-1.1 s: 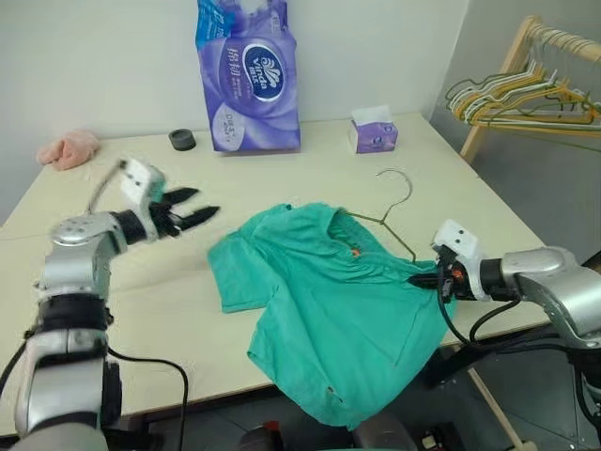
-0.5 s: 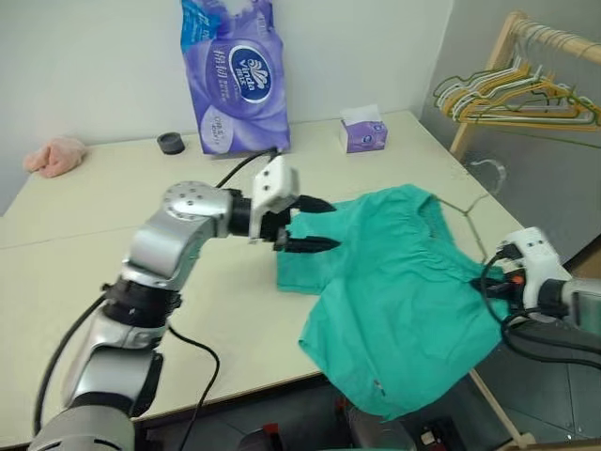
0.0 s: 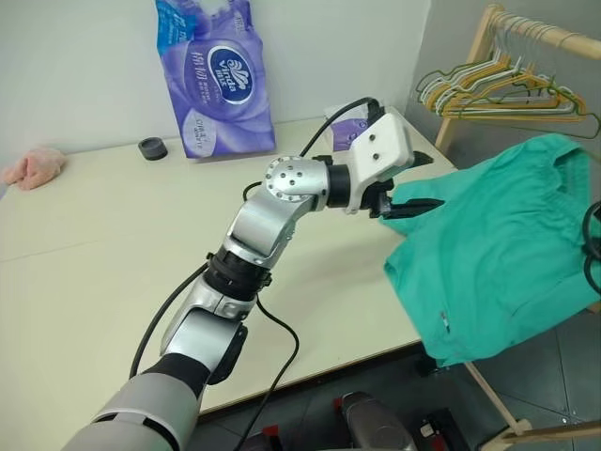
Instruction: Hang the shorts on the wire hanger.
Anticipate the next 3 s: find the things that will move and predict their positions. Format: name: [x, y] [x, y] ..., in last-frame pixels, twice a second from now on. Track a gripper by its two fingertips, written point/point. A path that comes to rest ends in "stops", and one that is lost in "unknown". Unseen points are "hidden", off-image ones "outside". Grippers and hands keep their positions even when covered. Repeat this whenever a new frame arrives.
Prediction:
green shorts: [501, 249] [540, 223] [556, 213] [556, 213] [556, 214] [545, 199] [551, 203]
left gripper: [434, 160]/[445, 201] [490, 105]/[506, 153] [517, 87]/[535, 137] [525, 93]/[543, 142] [532, 98]/[551, 147] [444, 129]/[459, 169] [263, 195]/[290, 208]
right gripper: [579, 250]/[581, 246] outside outside outside outside [508, 151]/[548, 133] [418, 200]/[453, 181]

